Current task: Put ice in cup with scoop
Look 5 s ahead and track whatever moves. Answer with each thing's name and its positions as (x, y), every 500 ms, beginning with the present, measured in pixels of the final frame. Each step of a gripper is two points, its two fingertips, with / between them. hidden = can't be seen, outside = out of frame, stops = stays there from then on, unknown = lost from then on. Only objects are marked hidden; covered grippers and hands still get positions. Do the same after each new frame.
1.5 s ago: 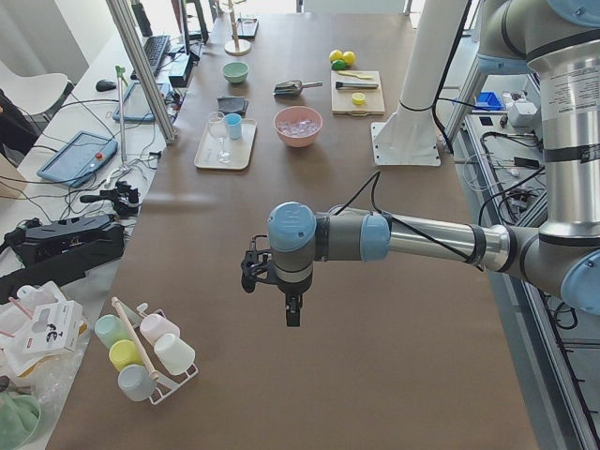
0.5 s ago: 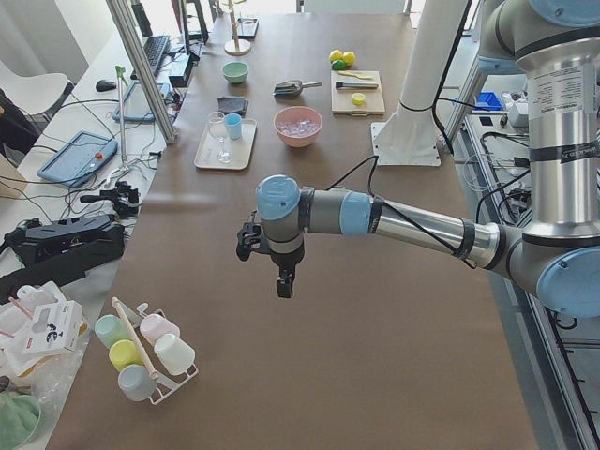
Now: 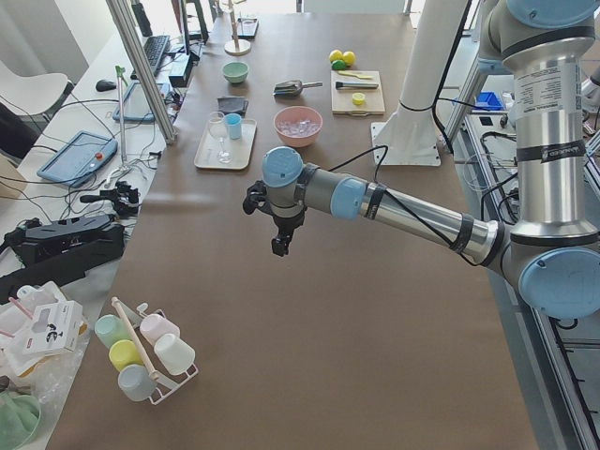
robot's left gripper: (284, 250)/(299, 224) (289, 223)/(311, 205) (296, 210)/(320, 199) (300, 197)/(324, 187) (307, 187)/(331, 179) (309, 183)/(332, 177) (308, 172)/(331, 169) (307, 173)/(330, 170) (311, 166)/(333, 166) (315, 162)/(337, 162) (310, 162)/(332, 161)
robot's right gripper: (300, 1)/outside (299, 5)/outside (301, 18)/(301, 10) (306, 41)/(307, 33) (314, 65)/(314, 55) (316, 81)/(315, 70) (316, 86)/(315, 75) (316, 88)/(314, 78) (316, 88)/(315, 78) (316, 88)/(315, 81) (316, 87)/(316, 84)

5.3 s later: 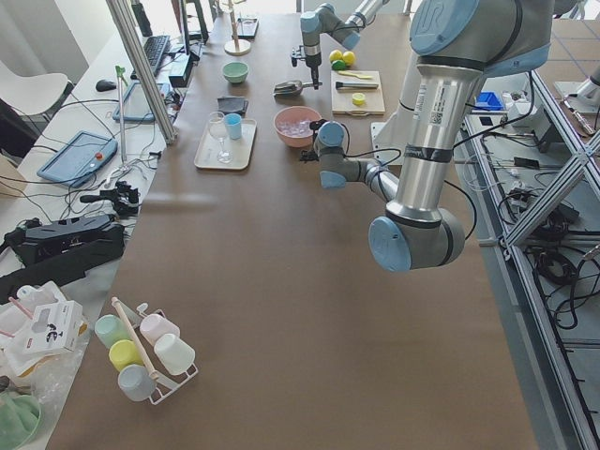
metal scoop: (293, 87) (285, 75) (277, 62) (277, 57) (283, 57) (290, 58) (298, 60) (307, 71) (312, 81) (313, 87) (313, 93)
robot's left gripper: (305, 161)/(326, 161) (301, 156)/(322, 156) (300, 155)/(321, 155) (299, 153)/(320, 154) (295, 152)/(316, 153) stops
robot's right gripper: (316, 87)/(316, 84) (315, 83)/(315, 81) (302, 63)/(302, 61) (296, 51)/(294, 49) (304, 50)/(301, 48) (311, 37)/(308, 36) (318, 37)/(314, 36) (327, 51)/(322, 50) (328, 53)/(324, 53) (324, 59)/(320, 58) (328, 63)/(324, 62)

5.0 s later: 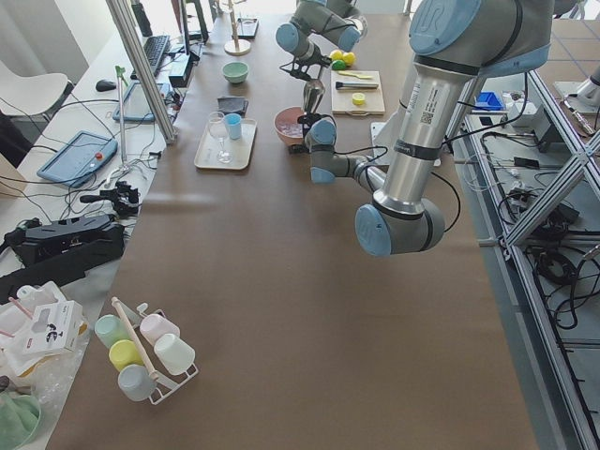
metal scoop: (313, 94) (313, 98) (312, 102) (310, 107) (308, 112) (306, 114) (305, 117) (305, 118) (306, 120) stops
clear ice cube: hidden hidden hidden hidden (280, 123) (270, 143) (258, 166) (255, 172) stops
clear ice cube: hidden hidden hidden hidden hidden hidden (276, 119) (269, 140) (261, 165) stops
clear ice cube: hidden hidden hidden hidden hidden hidden (280, 126) (276, 140) (271, 157) stops
robot's right gripper: (328, 64)/(324, 62) (328, 67)/(324, 65) (327, 73)/(323, 72) (326, 80)/(321, 78) (324, 86)/(320, 85) (322, 92)/(318, 90) (319, 96)/(315, 95) (317, 99)/(312, 98) (314, 105)/(310, 104) stops

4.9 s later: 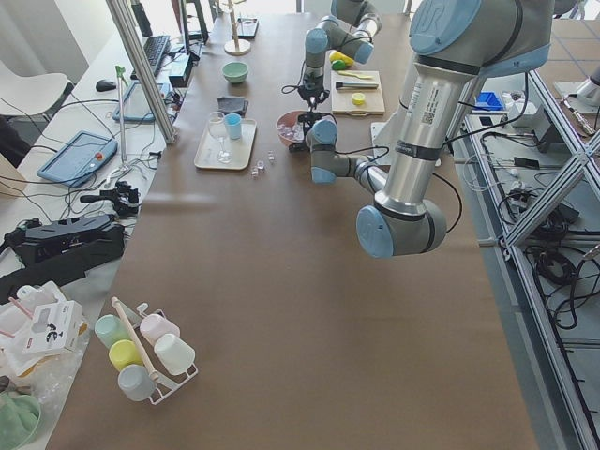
metal scoop: (309, 121) (312, 120) (312, 116) (310, 112) (305, 109) (297, 100) (288, 91) (279, 84) (271, 85) (263, 86) (256, 89)
robot's left gripper: (294, 150)/(315, 147) (294, 150)/(314, 147) (292, 149)/(313, 146) (291, 149)/(312, 146) (291, 150)/(312, 147) (293, 151)/(314, 148) (295, 154)/(317, 150) (296, 159)/(318, 155) (293, 183)/(316, 178) (290, 227)/(313, 215) (285, 258)/(305, 241)
robot's right gripper: (315, 106)/(310, 105) (317, 108)/(312, 108) (321, 107)/(317, 107) (317, 99)/(312, 98) (313, 95)/(308, 95) (310, 89)/(305, 88) (303, 76)/(299, 75) (300, 69)/(297, 68) (295, 67)/(292, 66) (286, 75)/(284, 73) (281, 80)/(279, 78)

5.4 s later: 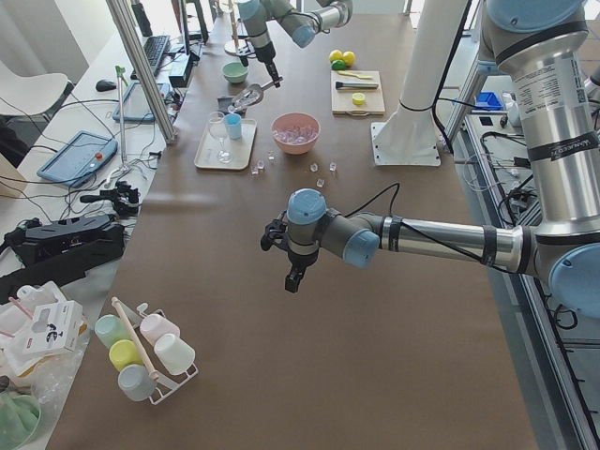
metal scoop: (251, 96) (252, 96) (253, 97) (254, 97) (254, 96) (253, 94) (253, 92) (254, 90) (262, 84) (270, 78) (279, 71)
robot's left gripper: (294, 289)/(307, 264) (306, 311)/(310, 280) (307, 319)/(308, 287) (304, 317)/(305, 285) (303, 313)/(305, 281) (304, 314)/(303, 281) (297, 316)/(298, 284) stops
robot's right gripper: (278, 84)/(277, 82) (278, 87)/(277, 84) (279, 85)/(278, 83) (280, 85)/(279, 82) (281, 81)/(280, 79) (280, 78)/(279, 76) (278, 76)/(277, 74) (278, 76)/(277, 74) (280, 75)/(279, 73) (298, 64)/(297, 62) (313, 54)/(312, 52)

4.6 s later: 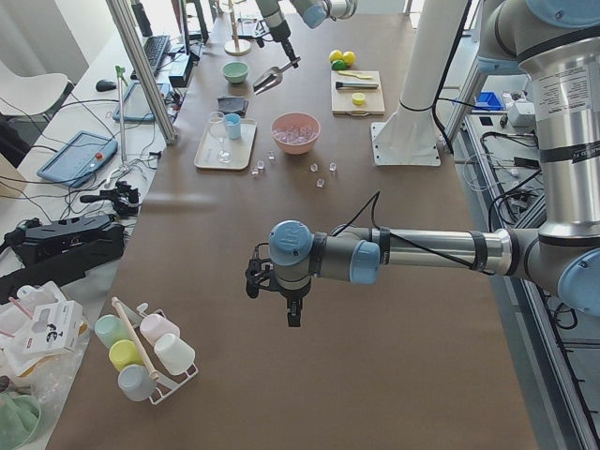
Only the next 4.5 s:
metal scoop: (272, 77) (282, 69) (292, 61) (292, 61) (292, 61) (295, 71) (297, 82) stops
robot's right gripper: (303, 61)/(302, 59) (314, 52)/(313, 50) (314, 52)/(314, 50) (315, 54)/(315, 51) (314, 60)/(314, 58) (316, 73)/(316, 71) (319, 81)/(318, 79) (319, 83)/(319, 81) stops

